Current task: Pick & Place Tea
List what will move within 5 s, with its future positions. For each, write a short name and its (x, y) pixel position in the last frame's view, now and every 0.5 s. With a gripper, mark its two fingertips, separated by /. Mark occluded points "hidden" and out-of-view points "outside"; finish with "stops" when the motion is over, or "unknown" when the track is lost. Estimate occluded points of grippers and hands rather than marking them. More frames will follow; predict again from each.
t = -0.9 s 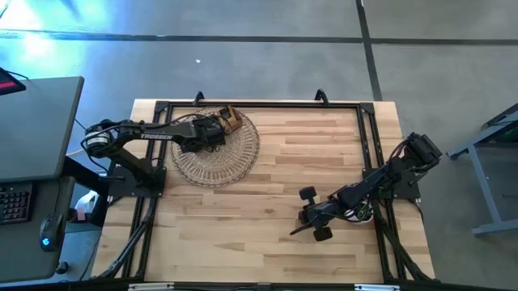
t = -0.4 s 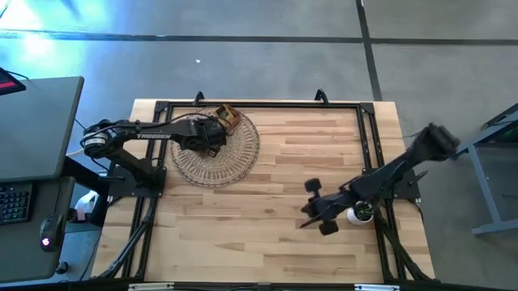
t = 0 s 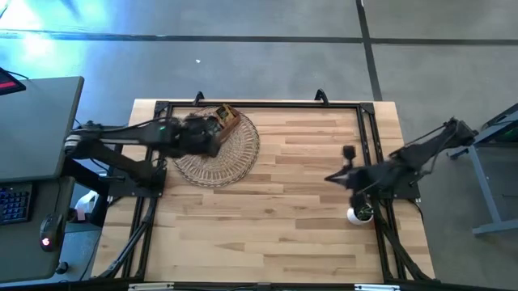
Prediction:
robot's left gripper: (201, 129)/(208, 132) (204, 150)/(209, 155) (217, 154)/(220, 161) (202, 147)/(204, 154) (207, 169)/(207, 176) (200, 162)/(201, 170) (203, 165)/(203, 172) stops
robot's right gripper: (324, 181)/(324, 180) (354, 166)/(354, 165) (337, 171)/(337, 171) (333, 172)/(333, 171) (333, 176)/(333, 175) (333, 177)/(333, 177) (331, 186)/(331, 186) stops

